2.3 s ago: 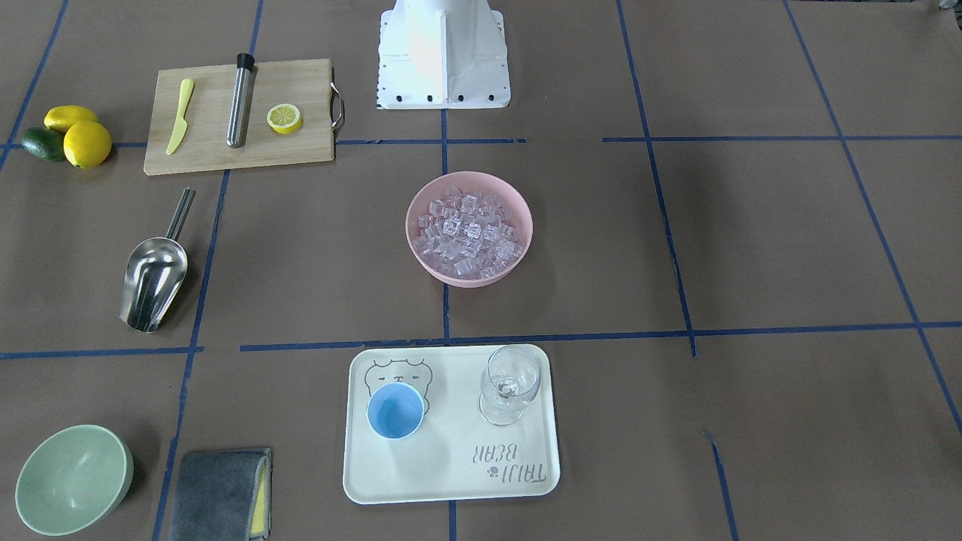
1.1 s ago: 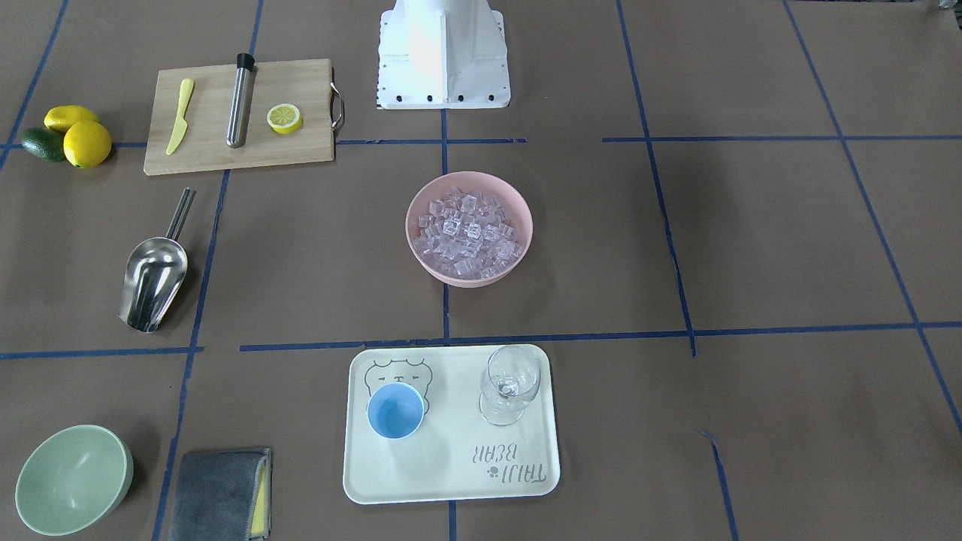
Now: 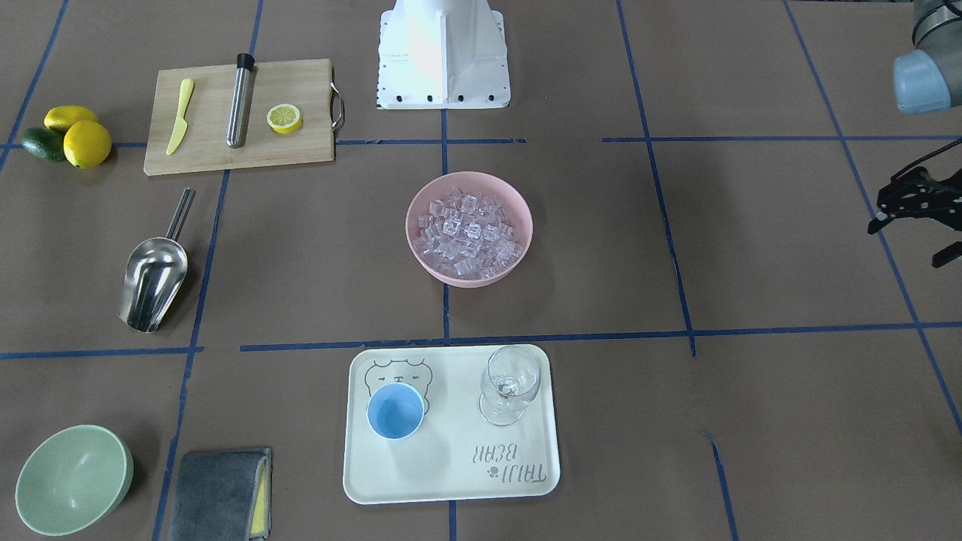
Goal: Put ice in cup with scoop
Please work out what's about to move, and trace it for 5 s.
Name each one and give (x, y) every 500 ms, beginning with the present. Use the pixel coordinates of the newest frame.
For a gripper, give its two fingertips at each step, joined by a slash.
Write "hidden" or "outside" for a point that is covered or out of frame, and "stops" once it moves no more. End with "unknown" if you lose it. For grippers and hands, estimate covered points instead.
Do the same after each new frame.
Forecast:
metal scoop: (158, 270) (158, 270) (158, 270) (158, 270) (158, 270) (158, 270) (158, 270) (158, 270) (163, 267) (185, 251) (244, 222)
robot's left gripper: (927, 253)/(869, 224) (793, 261)/(751, 216) (659, 243)/(642, 195) (556, 240)/(548, 195) (539, 249)/(530, 206) (543, 254)/(534, 211) (545, 255)/(536, 212) stops
robot's right gripper: outside (32, 203)/outside (84, 196)/(31, 204) (151, 191)/(98, 194) (191, 186)/(138, 187) (214, 193)/(167, 190) (210, 208)/(165, 200) (219, 223)/(177, 215) (202, 223)/(191, 221) (208, 200)/(196, 199) (239, 164)/(226, 168)

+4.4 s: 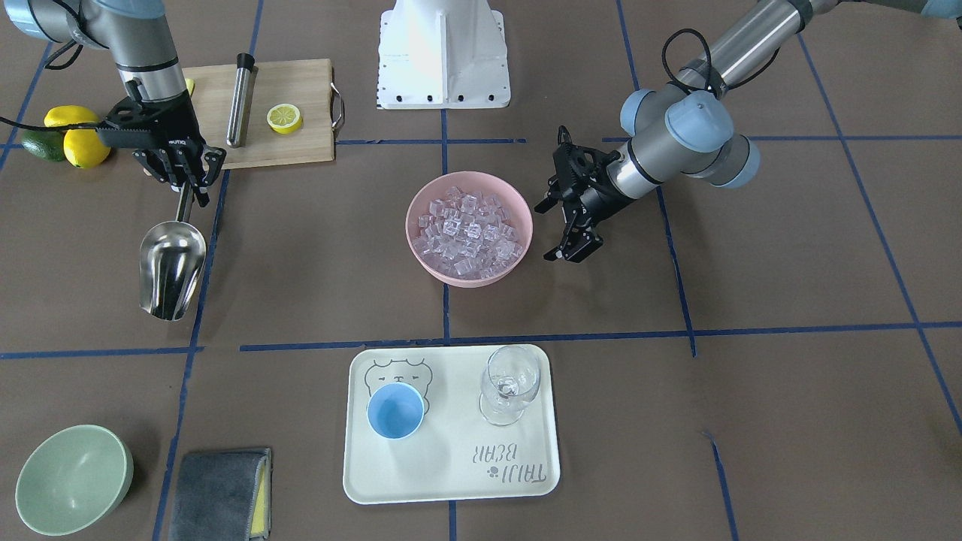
metal scoop: (174, 257) (233, 228) (293, 205) (345, 190) (362, 170) (380, 168) (399, 178) (411, 183) (418, 186) (423, 187) (428, 188)
robot's right gripper: (205, 205)/(193, 204) (231, 170)/(219, 173) (272, 156)/(260, 162) (308, 134)/(297, 142) (313, 107)/(302, 116) (320, 110)/(312, 120) (346, 122)/(338, 132) (365, 139)/(358, 149) stops

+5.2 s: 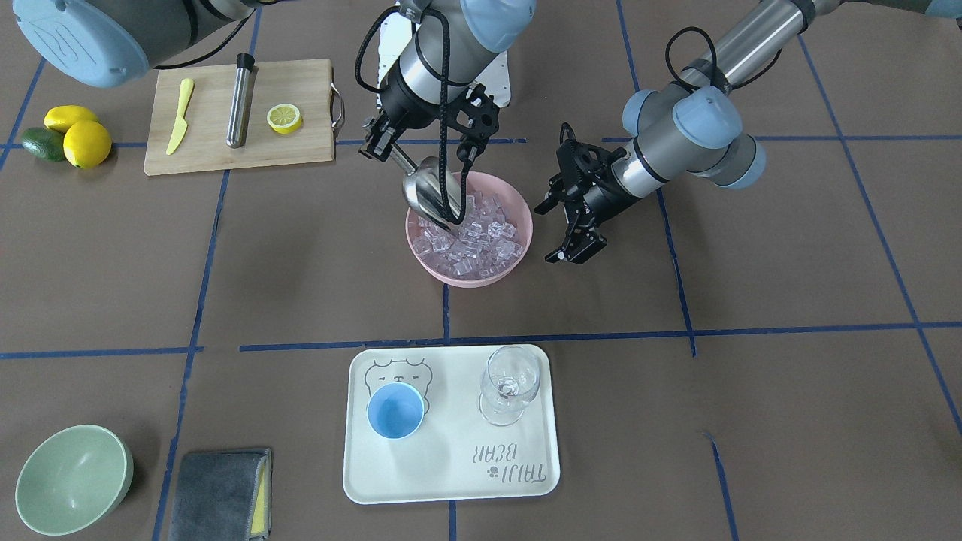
metal scoop: (430, 188) (437, 196) (444, 203) (447, 210) (450, 213) (451, 211) (453, 210) (457, 215) (455, 215) stops
robot's right gripper: (372, 143)/(367, 153) (375, 157)/(370, 167) (375, 170)/(370, 180) (373, 180)/(368, 190) (378, 186)/(373, 195) (381, 184)/(375, 193) (390, 187)/(384, 196) (397, 184)/(390, 192) (395, 176)/(388, 185) (401, 178)/(393, 187) (404, 176)/(396, 185)

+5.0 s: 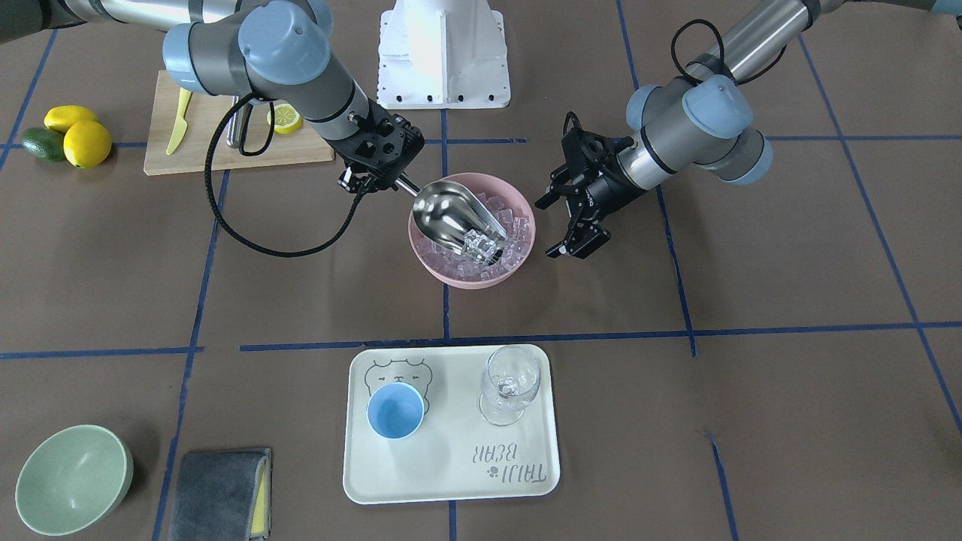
metal scoop: (451, 216) (426, 239) (375, 292) (343, 332) (341, 341) (341, 334) (344, 333) (304, 327) (242, 316) (180, 306) (160, 286)
clear ice cube: (481, 246) (456, 272) (400, 329) (363, 371) (360, 381) (362, 373) (386, 400) (397, 412) stops
robot's left gripper: (551, 254)/(539, 209) (555, 255)/(543, 211) (570, 262)/(556, 217) (572, 263)/(558, 218) (573, 264)/(559, 219) (573, 264)/(559, 220) (573, 264)/(559, 219) (577, 265)/(562, 220) (619, 275)/(599, 231) (673, 290)/(645, 246) (726, 289)/(694, 241)
robot's right gripper: (403, 177)/(396, 186) (394, 183)/(385, 192) (342, 234)/(331, 242) (314, 268)/(301, 275) (309, 264)/(296, 271) (297, 252)/(284, 260) (302, 248)/(289, 256) (284, 237)/(271, 245) (218, 226)/(203, 231) (191, 240)/(178, 242) (191, 224)/(179, 224)

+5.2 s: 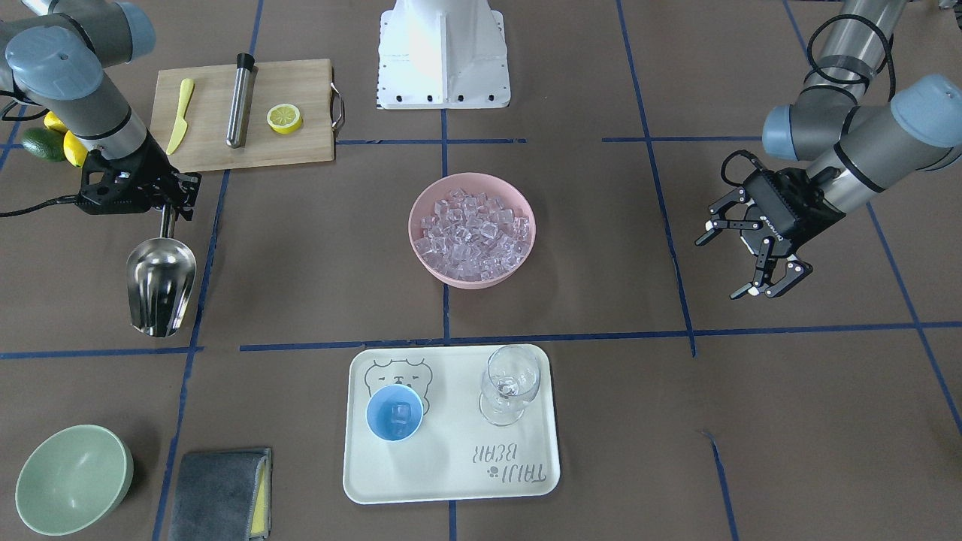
robot's left gripper: (734, 291)/(701, 243) (741, 292)/(707, 244) (740, 291)/(706, 243) (740, 290)/(706, 242) (744, 291)/(709, 243) (787, 291)/(746, 245) (902, 263)/(849, 227) outside/(945, 204) outside outside outside
robot's right gripper: (191, 217)/(180, 217) (189, 214)/(178, 214) (193, 218)/(182, 218) (196, 217)/(185, 217) (206, 216)/(175, 216) (187, 203)/(133, 202) (85, 204)/(29, 205) outside outside outside outside

